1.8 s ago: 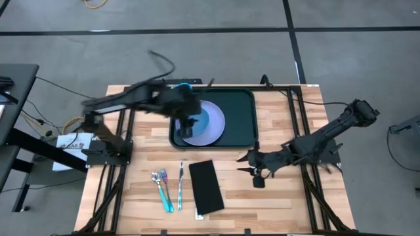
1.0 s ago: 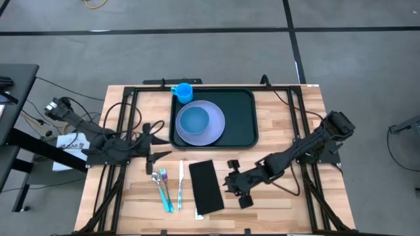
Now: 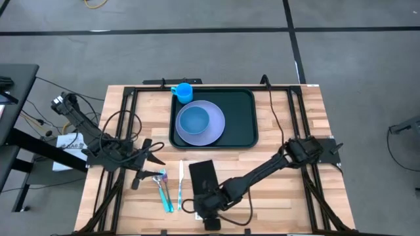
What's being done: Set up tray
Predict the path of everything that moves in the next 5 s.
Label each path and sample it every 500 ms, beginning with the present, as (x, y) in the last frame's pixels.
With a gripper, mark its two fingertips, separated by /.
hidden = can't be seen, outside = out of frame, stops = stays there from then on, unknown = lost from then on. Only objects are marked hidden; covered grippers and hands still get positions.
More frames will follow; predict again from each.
black folded napkin: (206, 187) (206, 187) (206, 187) (205, 187) (204, 188) (210, 188) (222, 170) (232, 128) (240, 81) (240, 88) (235, 103)
robot's right gripper: (203, 213)/(202, 207) (204, 212)/(205, 203) (211, 215)/(210, 205) (210, 212)/(211, 202) (211, 205)/(211, 202) (215, 204)/(215, 203) (226, 172)/(226, 172) (231, 117)/(231, 117) (248, 66)/(248, 66) (241, 97)/(241, 97) (235, 111)/(235, 111)

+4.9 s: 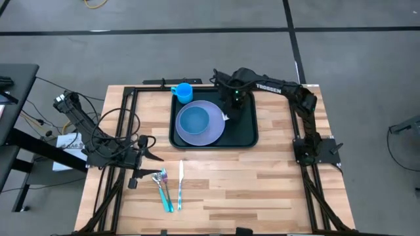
black folded napkin: (235, 102) (235, 107) (236, 112) (239, 117) (240, 115) (240, 114) (239, 116) stops
robot's left gripper: (164, 161)/(162, 171) (163, 167)/(161, 176) (163, 168)/(160, 177) (163, 168)/(160, 177) (163, 168)/(160, 177) (163, 168)/(160, 177) (163, 168)/(160, 177) (163, 168)/(160, 177) (164, 175)/(160, 184) (176, 176)/(175, 184) (169, 159)/(172, 163)
robot's right gripper: (235, 108)/(235, 108) (235, 116)/(235, 115) (234, 120)/(234, 120) (238, 131)/(238, 131) (240, 127)/(240, 127) (238, 128)/(238, 125) (240, 131)/(241, 124) (244, 129)/(245, 120) (225, 126)/(228, 117) (215, 125)/(221, 115) (223, 122)/(230, 113)

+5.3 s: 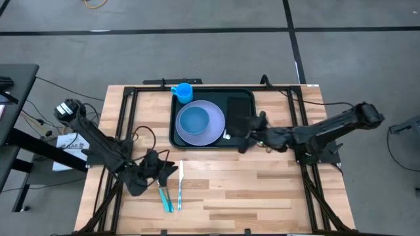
robot's left gripper: (176, 163)/(179, 167) (181, 165)/(186, 167) (177, 165)/(184, 167) (189, 164)/(196, 167) (176, 180)/(183, 183) (173, 190)/(178, 191) (167, 188)/(172, 189) stops
robot's right gripper: (230, 126)/(236, 117) (237, 147)/(241, 135) (249, 142)/(253, 130) (257, 138)/(260, 127) stops

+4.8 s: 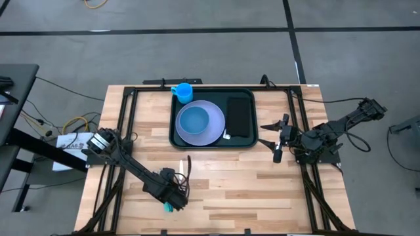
fork with teal handle: (167, 190) (167, 190) (168, 190) (174, 181) hidden hidden (228, 148) (231, 147) stops
robot's left gripper: (165, 189)/(171, 190) (167, 188)/(169, 188) (169, 186)/(170, 186) (173, 179)/(174, 179) (190, 162)/(191, 162) (218, 145)/(218, 146) (227, 148)/(227, 148) (232, 147)/(232, 147) stops
robot's right gripper: (257, 139)/(260, 127) (257, 139)/(260, 127) (257, 139)/(260, 127) (257, 139)/(260, 127) (256, 140)/(259, 128) (255, 141)/(258, 129) (248, 146)/(251, 133) (240, 147)/(244, 135) (236, 145)/(240, 132) (236, 138)/(239, 132) (237, 136)/(238, 136)

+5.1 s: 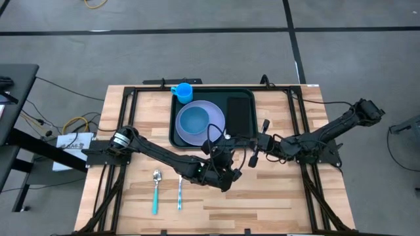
fork with teal handle: (234, 145) (242, 139) (247, 127) (242, 120) (239, 119) (240, 119) (242, 119) (242, 120) (242, 120) (241, 120) (238, 120)
robot's left gripper: (233, 149)/(235, 150) (231, 154)/(232, 156) (223, 159)/(224, 161) (198, 159)/(200, 161) (200, 157)/(202, 158) (204, 158)/(206, 160) (205, 157)/(207, 159) (223, 171)/(224, 173) (230, 205)/(228, 207) (187, 154)/(186, 157) (179, 150)/(179, 153)
robot's right gripper: (238, 136)/(238, 136) (248, 130)/(248, 130) (246, 107)/(246, 107) (239, 99)/(239, 99) (237, 100)/(237, 100) (239, 101)/(239, 101) stops

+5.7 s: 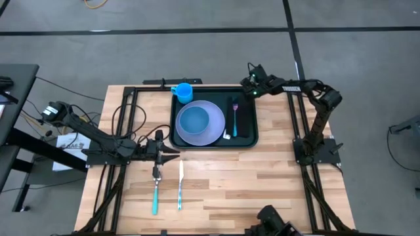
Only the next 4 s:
robot's left gripper: (180, 153)/(180, 155) (180, 153)/(180, 156) (180, 153)/(180, 156) (180, 153)/(180, 155) (180, 153)/(180, 156) (183, 157)/(183, 160) (186, 159)/(186, 161) (175, 164)/(175, 164) (168, 191)/(168, 192)
robot's right gripper: (233, 102)/(233, 102) (236, 103)/(236, 103) (236, 103)/(236, 103) (236, 103)/(237, 103) (236, 104)/(237, 103) (241, 117)/(241, 116) (235, 141)/(235, 139) (238, 148)/(237, 146) (241, 161)/(240, 159)

